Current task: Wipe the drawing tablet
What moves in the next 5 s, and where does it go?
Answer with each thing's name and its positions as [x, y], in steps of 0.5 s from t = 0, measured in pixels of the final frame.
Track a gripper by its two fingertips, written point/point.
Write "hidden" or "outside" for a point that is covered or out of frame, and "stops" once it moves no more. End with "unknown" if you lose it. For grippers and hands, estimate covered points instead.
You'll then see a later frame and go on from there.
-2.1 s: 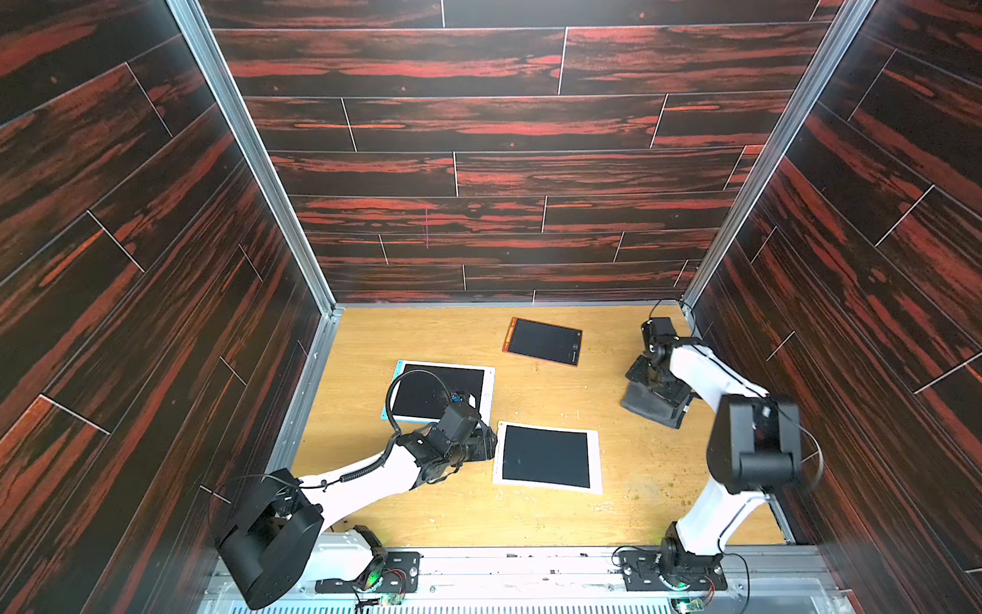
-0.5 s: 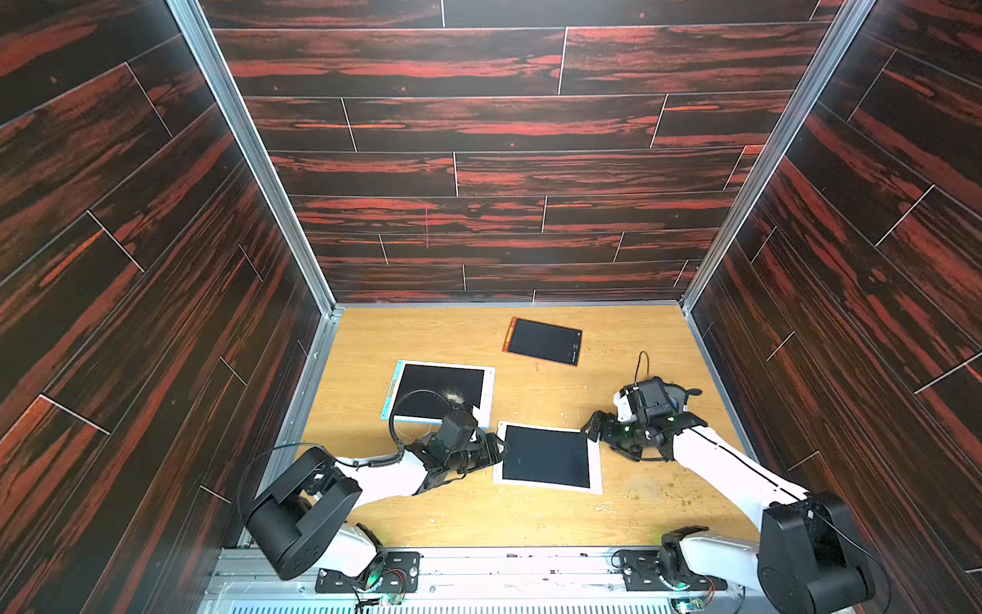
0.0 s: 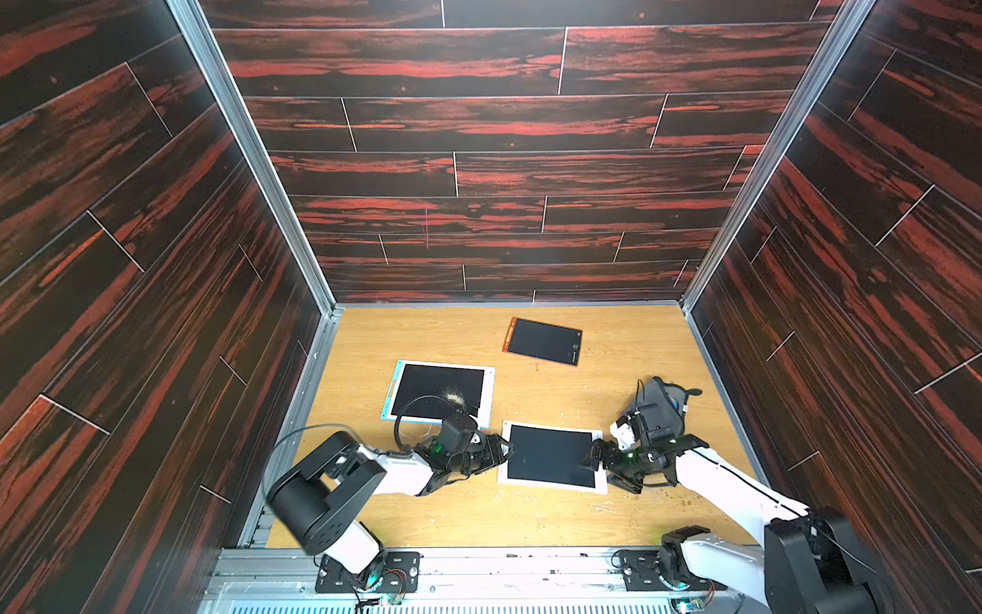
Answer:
white-framed drawing tablet: [552, 457] [542, 450] [542, 449] [542, 448] [542, 437] [540, 384] [542, 439] [545, 456] [545, 485] [549, 495] [554, 505]
grey cloth: [657, 401] [657, 401] [657, 401] [657, 401] [657, 401] [657, 414] [657, 414] [655, 410] [651, 399] [608, 434] [565, 468]
robot's left gripper: [500, 457]/[515, 450] [503, 457]/[513, 451] [496, 462]/[506, 456] [499, 452]/[503, 450] [503, 434]/[505, 434] [526, 391]/[528, 394] [528, 448]/[527, 451] [530, 472]/[530, 475] [524, 502]/[523, 504] [524, 533]/[522, 534] [525, 531]/[523, 532]
robot's right gripper: [578, 463]/[605, 479] [571, 456]/[594, 473] [571, 456]/[594, 474] [571, 456]/[594, 474] [575, 446]/[601, 464] [645, 382]/[678, 406] [649, 406]/[679, 432] [646, 405]/[672, 426] [648, 398]/[649, 399] [585, 425]/[587, 425] [569, 467]/[571, 466]

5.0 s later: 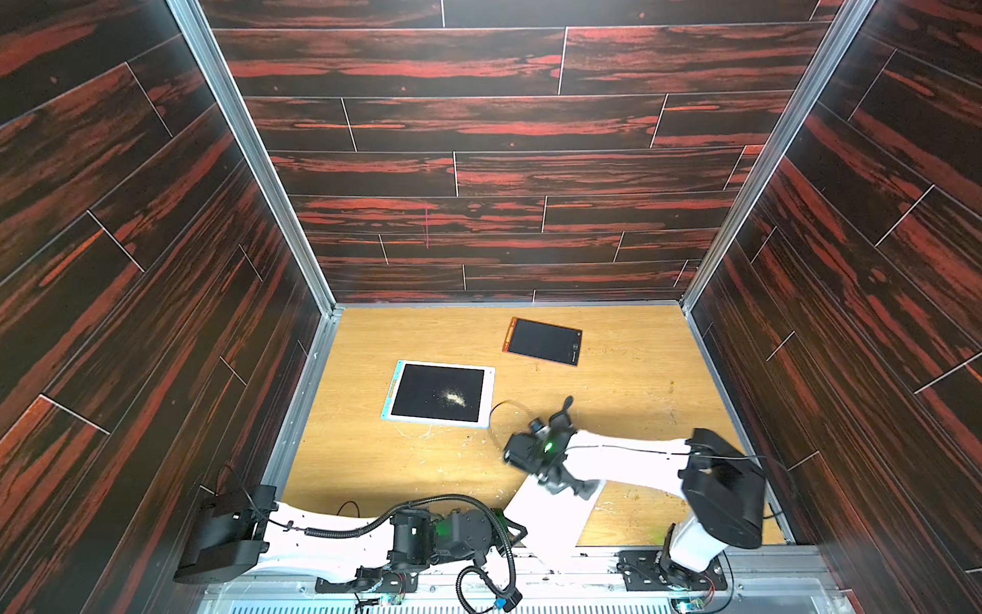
grey cloth: [565, 468] [537, 525] [588, 480] [584, 479] [581, 477] [580, 472] [583, 463] [587, 455] [553, 487] [559, 477] [554, 475]
robot's right gripper: [569, 467]/[571, 466] [525, 532]/[526, 531] [583, 481]/[585, 480] [565, 509]/[567, 508] [526, 540]/[528, 540] [600, 477]/[602, 477] [519, 489]/[521, 489] [565, 437]/[567, 437] [568, 493]/[571, 493] [528, 461]/[530, 460] [559, 478]/[561, 478]

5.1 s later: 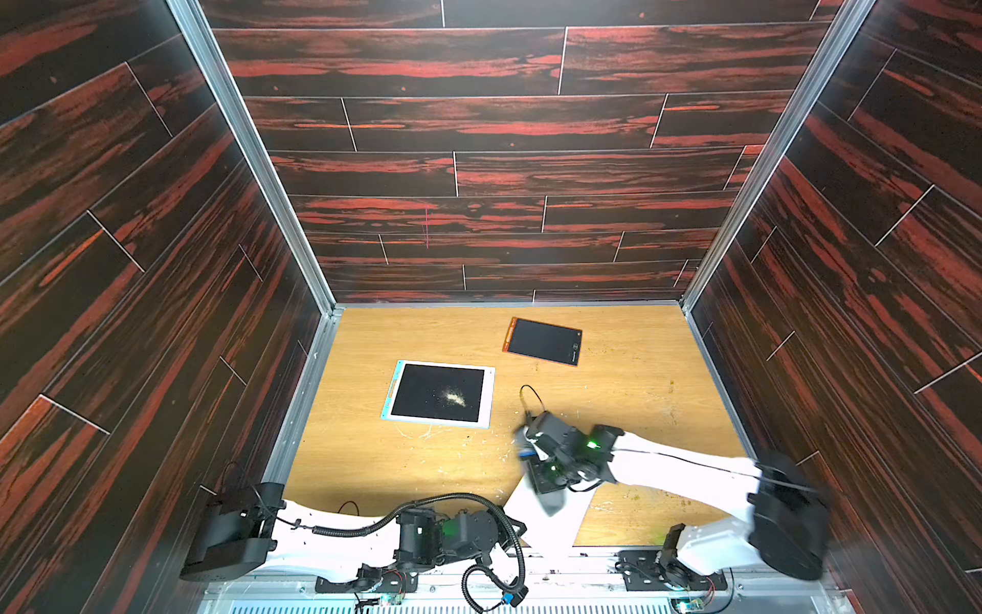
white-framed drawing tablet: [551, 496] [562, 482] [532, 404] [529, 419] [525, 434] [522, 450] [522, 452] [523, 454] [522, 454] [519, 452] [512, 449]
grey cloth: [546, 480] [591, 410] [652, 422] [624, 436] [596, 450] [568, 464] [562, 461] [555, 457] [529, 460] [523, 456] [600, 425]
robot's left gripper: [525, 527]/[523, 529] [545, 497]/[545, 500] [514, 398]/[516, 400] [507, 420]/[509, 419] [491, 433]/[493, 432] [484, 438]/[486, 437] stops
robot's right gripper: [532, 483]/[534, 483] [586, 415]/[588, 416] [653, 415]/[656, 416] [610, 438]/[613, 438] [579, 450]/[581, 450] [556, 462]/[558, 462] [489, 447]/[490, 447] [546, 458]/[548, 458] [493, 472]/[495, 471] [530, 455]/[532, 455] [596, 432]/[598, 433]

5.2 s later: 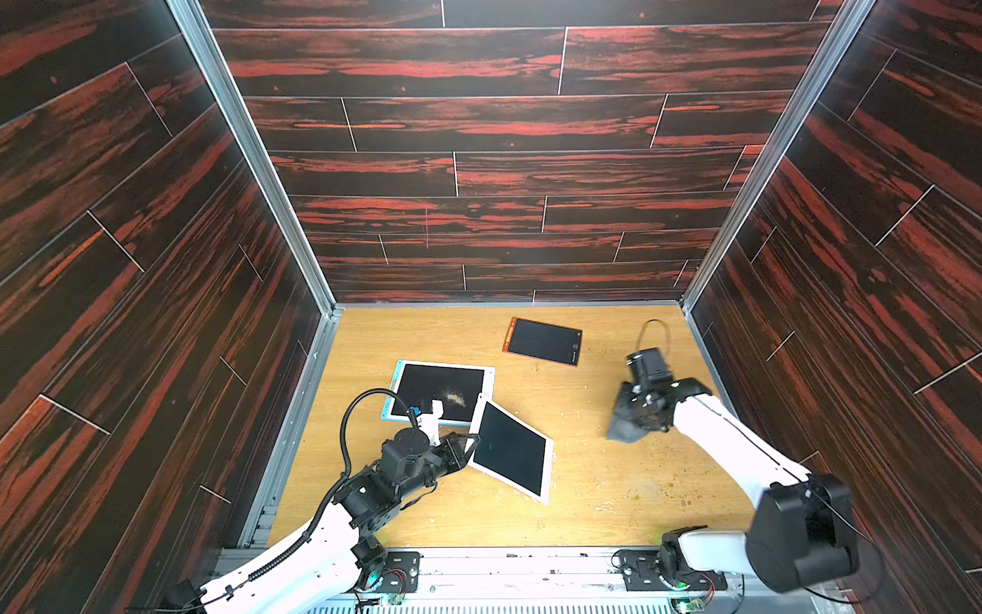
white-framed drawing tablet: [509, 448] [509, 448] [511, 439] [509, 422] stops
robot's left gripper: [476, 438]/[478, 437] [475, 439]/[477, 438] [478, 433]/[479, 433] [464, 417]/[465, 417] stops
robot's right gripper: [626, 411]/[628, 411] [633, 395]/[662, 413] [634, 397]/[660, 412] [585, 426]/[587, 436] [572, 433]/[568, 439] stops

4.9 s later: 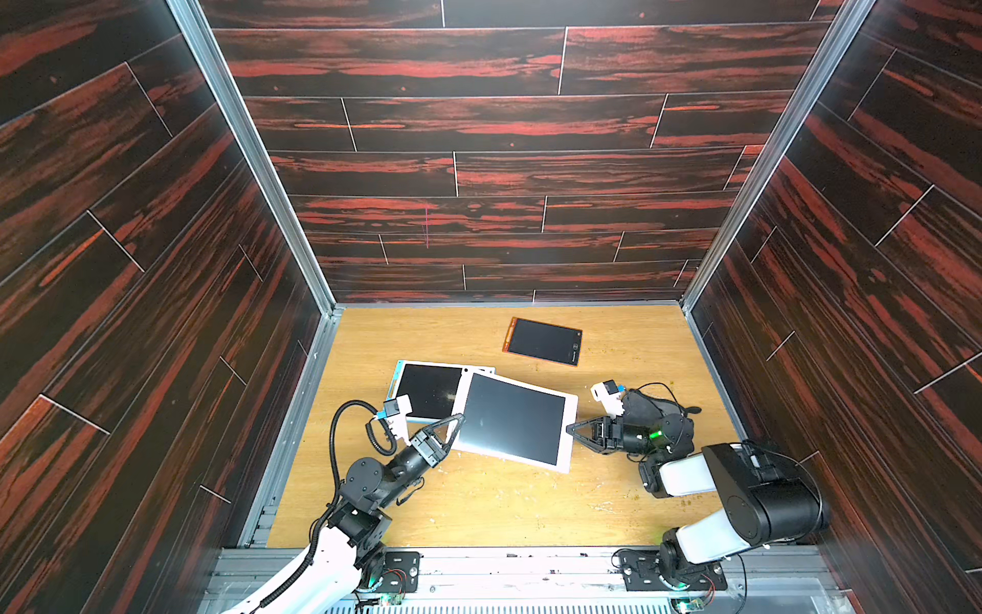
white-framed drawing tablet: [514, 419] [514, 421] [514, 422] [514, 422] [513, 420] [522, 403] [562, 370] [546, 387] stops
robot's left gripper: [462, 415]/[462, 415] [462, 413]/[462, 413] [462, 412]/[462, 412] [461, 413]/[462, 413] [458, 415]/[459, 415] [450, 422]/[458, 419] [439, 431]/[453, 426] [445, 432]/[461, 428] stops
robot's right gripper: [566, 430]/[565, 431] [566, 432]/[564, 434] [565, 437]/[564, 438] [565, 438]/[564, 439] [565, 437]/[565, 437] [577, 402]/[576, 402] [596, 369]/[597, 370] [586, 388]/[587, 389] [584, 396]/[597, 408] [551, 426]/[569, 428] [540, 435]/[558, 436]

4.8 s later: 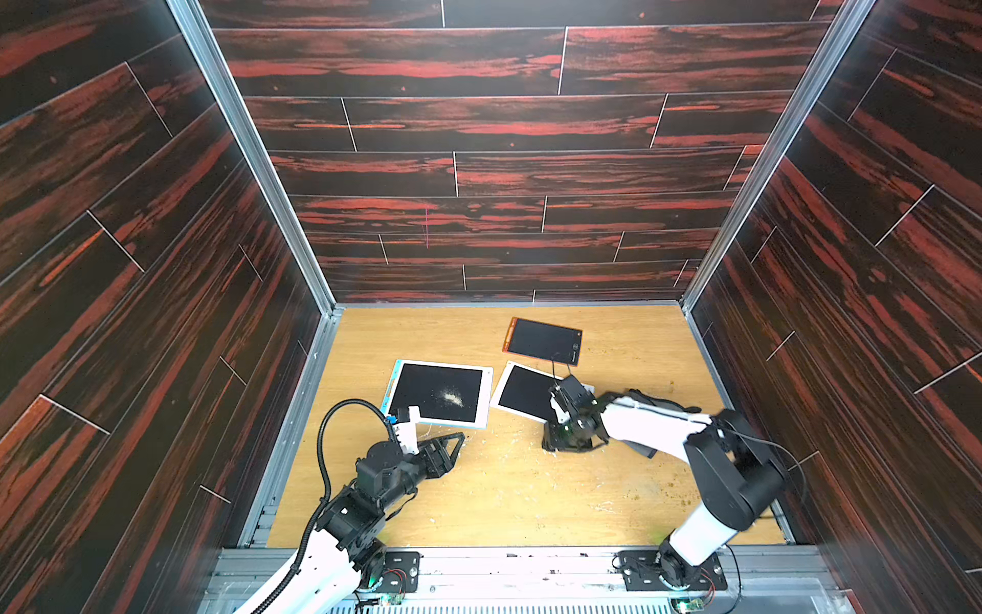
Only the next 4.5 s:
robot's left gripper: [447, 439]/[463, 436] [441, 440]/[459, 435] [391, 425]/[410, 406] [368, 415]/[384, 393] [368, 408]/[380, 388] [375, 411]/[387, 393] [384, 426]/[396, 408] [366, 409]/[382, 391] [371, 378]/[386, 362] [378, 385]/[392, 370]
robot's right gripper: [543, 445]/[561, 446] [547, 412]/[566, 414] [517, 417]/[534, 419] [492, 410]/[507, 413] [476, 410]/[492, 413] [467, 414]/[483, 416] [451, 436]/[466, 436] [458, 436]/[474, 436] [464, 410]/[481, 410] [459, 412]/[474, 413]

